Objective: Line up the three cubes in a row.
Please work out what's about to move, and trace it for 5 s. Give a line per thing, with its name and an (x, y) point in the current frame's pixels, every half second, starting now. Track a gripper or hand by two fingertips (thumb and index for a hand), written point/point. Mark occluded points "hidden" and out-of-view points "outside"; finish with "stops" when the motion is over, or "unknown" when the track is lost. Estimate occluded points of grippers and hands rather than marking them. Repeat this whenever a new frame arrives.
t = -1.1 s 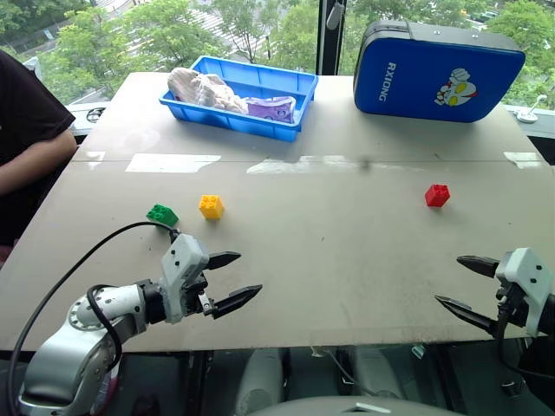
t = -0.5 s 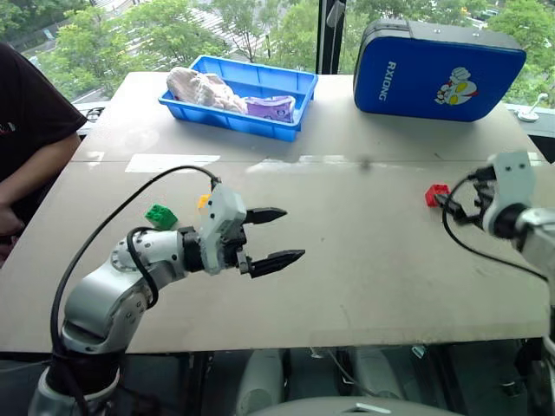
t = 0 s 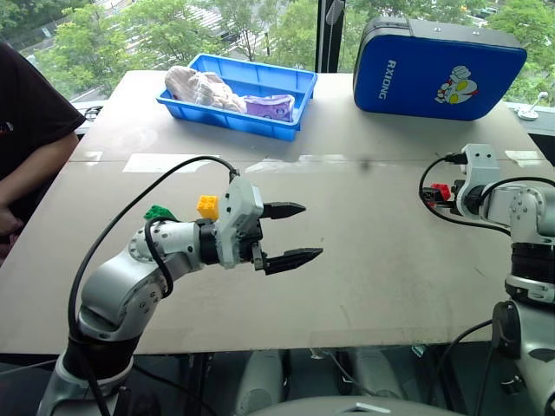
red toy brick: (437, 196) (434, 189) (388, 194) (343, 212) stops
green toy brick: (156, 220) (156, 220) (156, 220) (156, 220) (156, 220) (156, 220) hidden (157, 223) (183, 221) (245, 214) (290, 216)
left gripper: (306, 209)/(323, 250) (301, 210)/(320, 250) (275, 222)/(294, 258) (261, 234)/(279, 271) (255, 238)/(274, 275) (242, 232)/(265, 264) (189, 213)/(222, 227) (166, 212)/(190, 220) (183, 210)/(200, 218) (251, 206)/(261, 218) (299, 208)/(305, 223)
right gripper: (450, 185)/(422, 192) (441, 182)/(423, 190) (388, 187)/(381, 201) (341, 202)/(340, 222) (334, 204)/(337, 227) (336, 194)/(339, 230) (351, 180)/(344, 226) (360, 189)/(346, 240) (373, 197)/(354, 249) (390, 212)/(368, 260) (405, 223)/(382, 268)
human hand: (22, 223)/(13, 233) (14, 229)/(6, 239) (22, 214)/(13, 228) (23, 196)/(15, 208) outside outside outside outside outside outside (9, 217)/(2, 224)

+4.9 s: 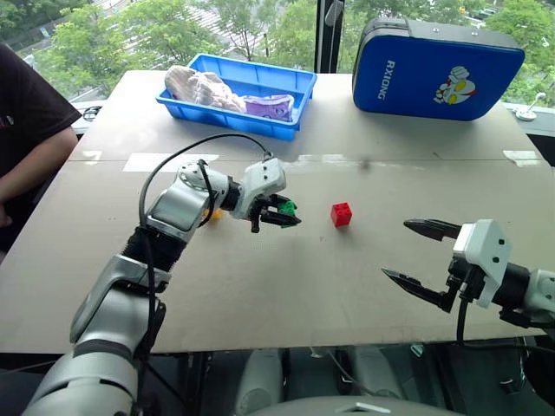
green toy brick: (287, 214) (304, 222) stops
yellow toy brick: (209, 208) hidden hidden (209, 208) (209, 208) (219, 209) (232, 216) (248, 218) (258, 222) stops
left gripper: (297, 207)/(302, 221) (310, 211)/(316, 230) (311, 207)/(315, 234) (238, 169)/(258, 193) (212, 187)/(240, 198) (217, 202)/(239, 209) (239, 207)/(248, 221) (259, 210)/(260, 226) (268, 214)/(268, 230) (262, 217)/(265, 237) (241, 220)/(254, 250)
right gripper: (403, 223)/(381, 269) (411, 222)/(387, 265) (411, 224)/(387, 267) (400, 224)/(377, 268) (391, 221)/(370, 268) (386, 219)/(367, 268) (385, 219)/(366, 267) (383, 218)/(362, 268) (382, 218)/(360, 268) (389, 226)/(368, 275) (407, 239)/(385, 285)
human hand: (9, 217)/(2, 224) (12, 218)/(4, 224) (13, 218)/(4, 224) (16, 218)/(7, 225) (15, 217)/(6, 224) (16, 215)/(7, 223) outside outside outside (19, 211)/(10, 219) (24, 211)/(14, 220)

